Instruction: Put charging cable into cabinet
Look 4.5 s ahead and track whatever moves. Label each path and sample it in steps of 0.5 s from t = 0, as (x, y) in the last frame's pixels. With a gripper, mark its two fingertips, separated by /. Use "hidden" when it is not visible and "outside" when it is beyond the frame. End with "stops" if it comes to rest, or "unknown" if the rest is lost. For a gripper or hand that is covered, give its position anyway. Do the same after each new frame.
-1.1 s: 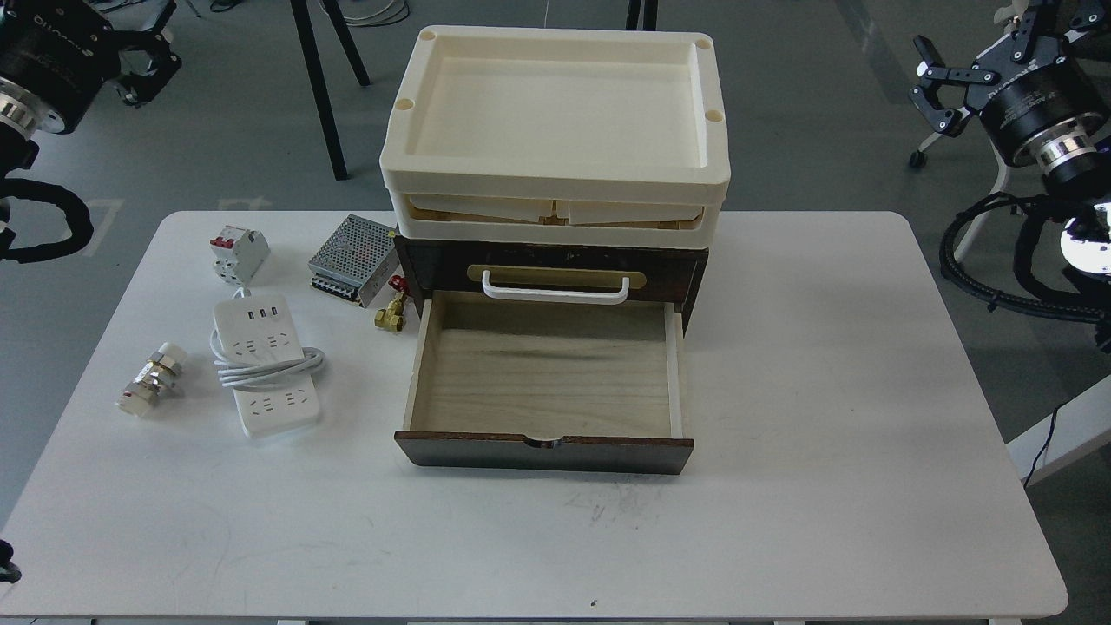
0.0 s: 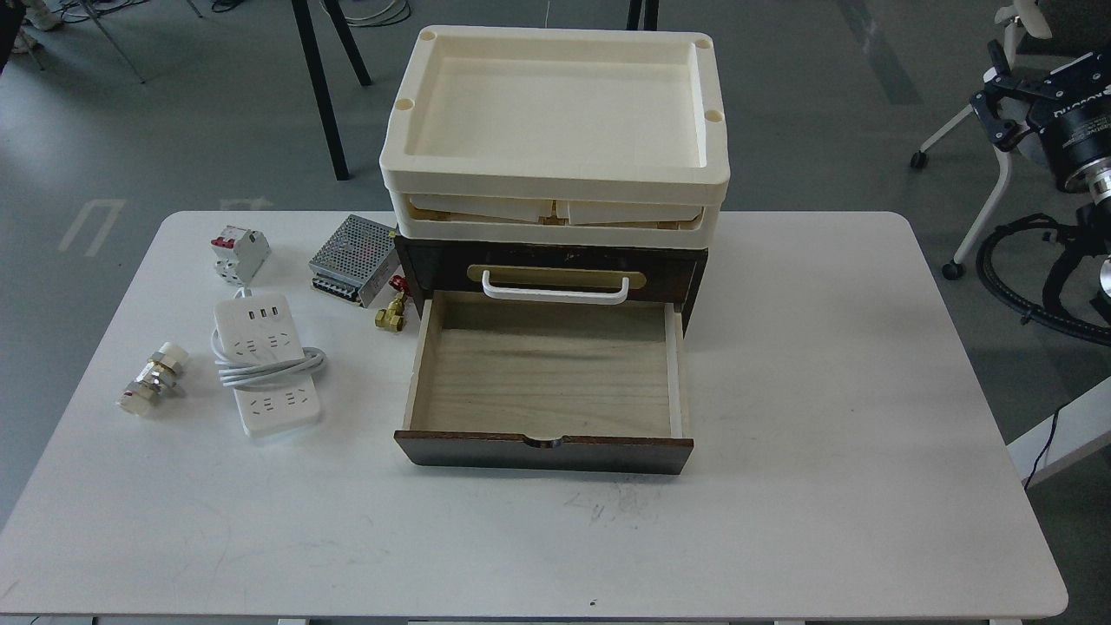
white power strip with wrapped cable: (267, 365) (267, 365) (267, 365) (273, 362) (290, 354) (307, 345) (368, 346) (430, 360) (492, 373) (528, 377)
robot's left gripper: outside (242, 266)/(194, 254) (302, 353)/(255, 311) (312, 376)/(283, 351) (301, 363)/(301, 363) (255, 326)/(255, 326) (423, 312)/(423, 312) (490, 330)/(490, 330) (507, 315)/(478, 319) (448, 252)/(425, 278)
robot's right gripper: outside/(1002, 46) outside/(1004, 100) outside/(1009, 101) outside/(1007, 117) outside/(1009, 127) outside/(1010, 136) outside/(1011, 143) outside/(1012, 152) stops

